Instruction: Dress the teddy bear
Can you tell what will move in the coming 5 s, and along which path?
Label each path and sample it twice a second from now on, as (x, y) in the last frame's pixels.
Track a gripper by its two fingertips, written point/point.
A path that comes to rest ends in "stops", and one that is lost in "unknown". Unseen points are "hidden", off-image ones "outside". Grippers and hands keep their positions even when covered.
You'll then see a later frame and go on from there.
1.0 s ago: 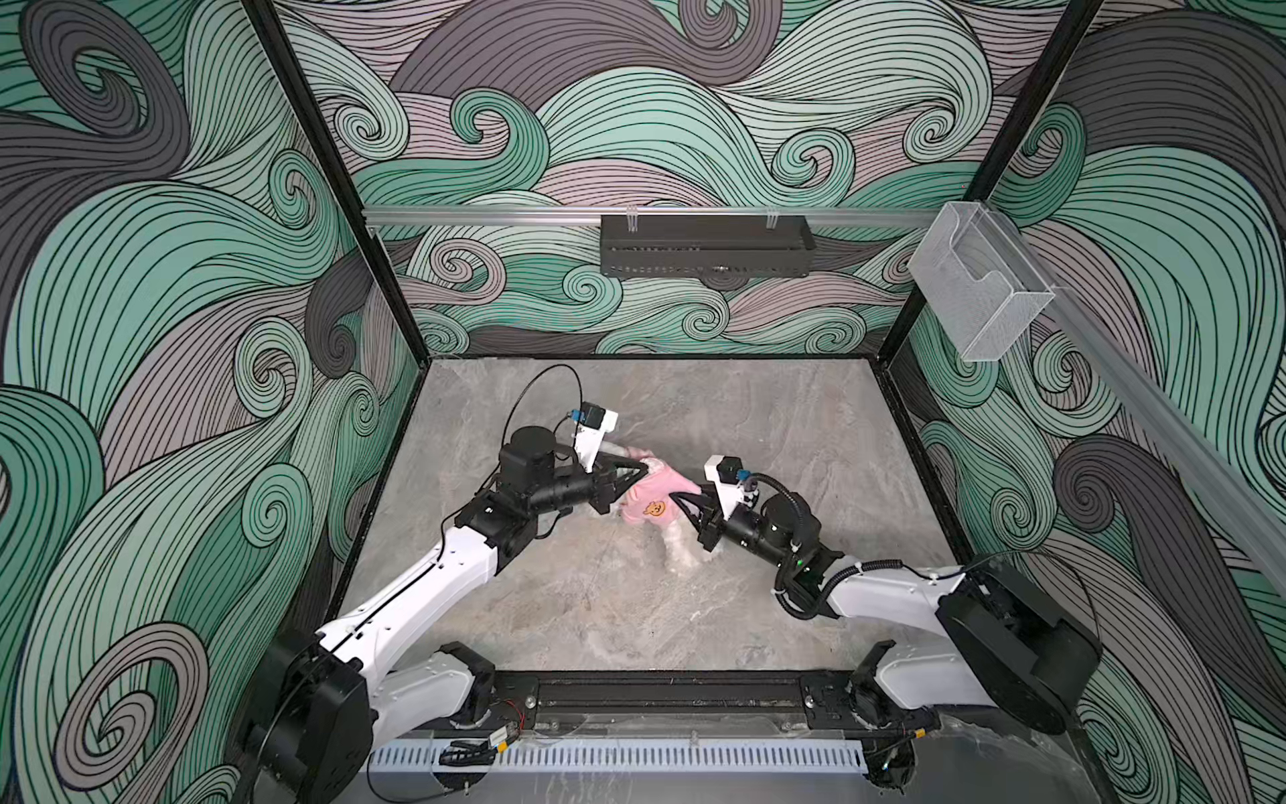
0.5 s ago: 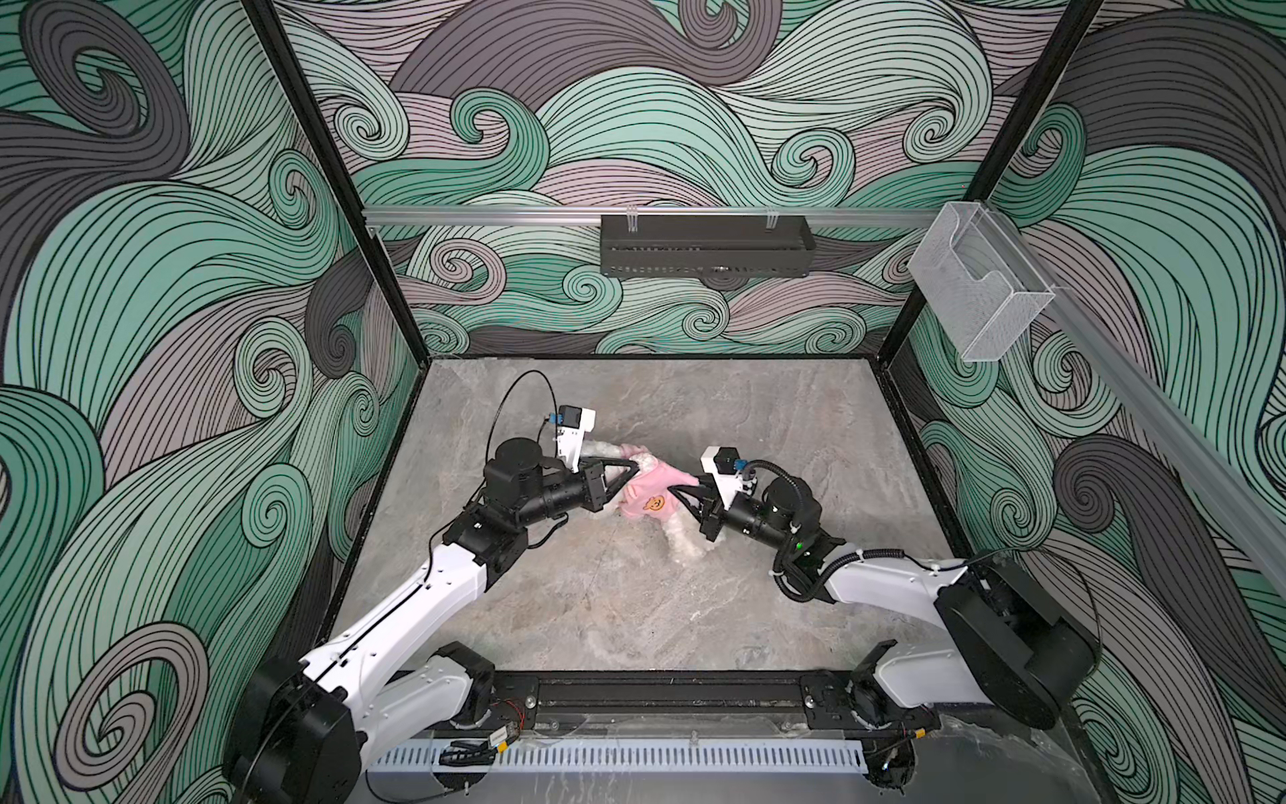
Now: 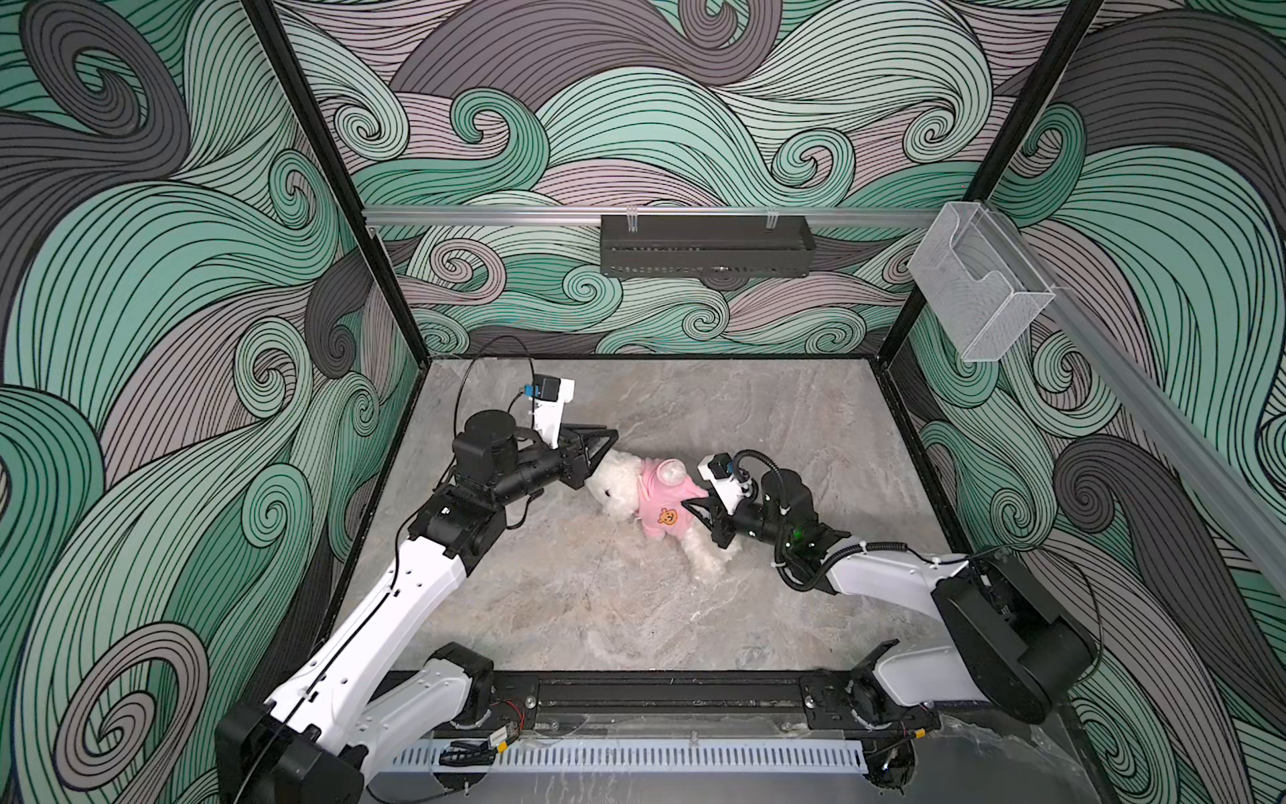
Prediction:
robot's left gripper: (607, 430)/(617, 434) (662, 465)/(675, 485) (665, 471)/(665, 472) (671, 477)/(672, 478) (673, 478)/(674, 479) (652, 466)/(653, 466) (658, 433)/(681, 438) (613, 471)/(642, 473) (579, 487)/(611, 482) (455, 478)/(507, 460) (450, 471)/(498, 460)
robot's right gripper: (683, 501)/(686, 497) (671, 504)/(674, 500) (671, 507)/(676, 500) (661, 488)/(683, 452) (653, 497)/(663, 481) (650, 506)/(666, 484) (682, 503)/(705, 497) (713, 513)/(739, 508) (691, 531)/(713, 524) (779, 455)/(831, 452) (803, 460)/(853, 462)

